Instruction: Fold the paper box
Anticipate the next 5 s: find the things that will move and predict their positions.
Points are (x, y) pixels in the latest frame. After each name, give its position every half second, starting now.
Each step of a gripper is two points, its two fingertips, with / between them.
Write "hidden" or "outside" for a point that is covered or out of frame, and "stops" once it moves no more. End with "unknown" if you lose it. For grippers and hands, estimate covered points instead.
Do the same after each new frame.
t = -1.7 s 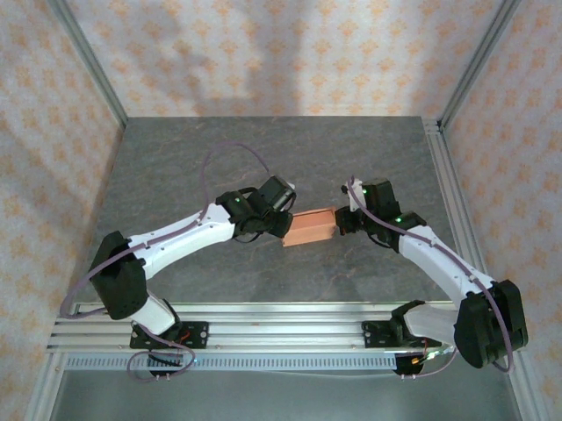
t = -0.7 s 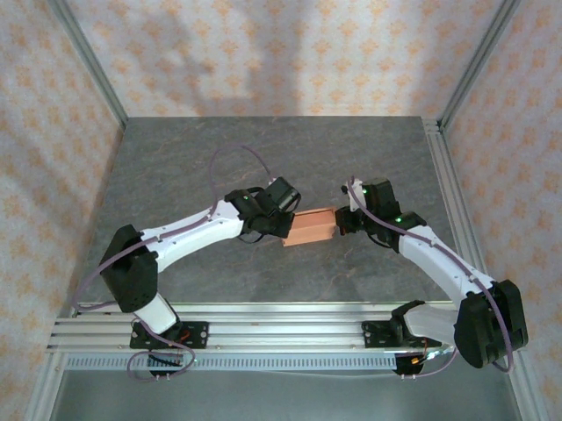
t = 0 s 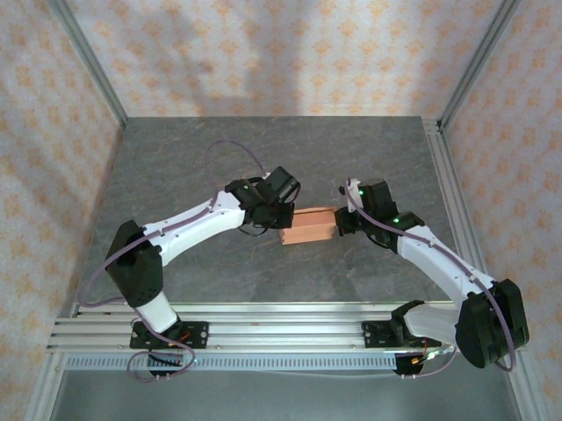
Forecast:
salmon-pink paper box: (308, 225) (308, 225) (309, 225) (310, 225) (310, 225) (312, 224) (315, 225) (314, 225) (314, 225) (318, 222) (319, 219)
robot's left gripper: (282, 220)/(282, 220) (284, 220)/(284, 220) (283, 223)/(283, 223) (284, 225)/(284, 225) (285, 224)/(286, 224) (283, 225)/(289, 226) (272, 235)/(300, 236) (279, 225)/(297, 220) (288, 227)/(295, 224) (295, 226)/(299, 224) (297, 225)/(299, 224)
robot's right gripper: (337, 215)/(337, 215) (337, 215)/(338, 215) (337, 215)/(337, 215) (335, 218)/(339, 217) (330, 203)/(349, 203) (332, 205)/(345, 207) (332, 205)/(345, 207) (329, 204)/(343, 206) (329, 205)/(343, 208) (336, 199)/(348, 204) (342, 203)/(346, 205)

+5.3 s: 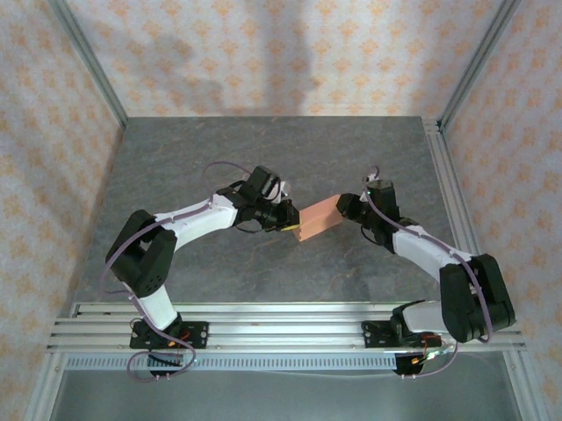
salmon-pink paper box: (319, 218) (318, 218) (318, 219) (318, 219) (323, 219) (327, 221) (328, 221) (327, 220) (322, 217) (310, 211) (297, 205)
robot's left gripper: (297, 225)/(299, 224) (291, 224)/(300, 222) (284, 208)/(306, 212) (309, 186)/(325, 203) (328, 190)/(337, 208) (333, 192)/(342, 210) (338, 191)/(350, 210) (342, 201)/(350, 218) (337, 203)/(342, 214) (315, 189)/(319, 200) (306, 179)/(316, 204)
robot's right gripper: (339, 201)/(344, 203) (338, 202)/(348, 206) (341, 195)/(363, 204) (355, 200)/(378, 209) (354, 213)/(377, 219) (354, 216)/(377, 222) (357, 218)/(381, 223) (360, 218)/(383, 224) (360, 219)/(383, 226) (352, 219)/(373, 225) (349, 217)/(369, 221)

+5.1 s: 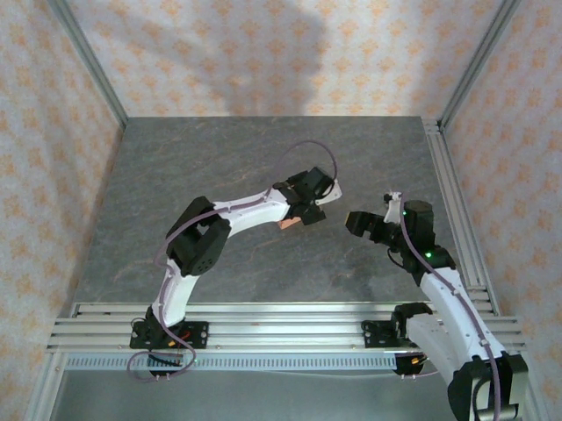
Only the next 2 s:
robot's left gripper: (304, 181)/(315, 209) (254, 164)/(281, 180) (181, 190)/(215, 194) (171, 198)/(203, 198) (171, 199)/(201, 198)
robot's right gripper: (348, 217)/(369, 221) (348, 208)/(371, 212) (370, 191)/(400, 197) (385, 195)/(413, 203) (382, 193)/(410, 201)

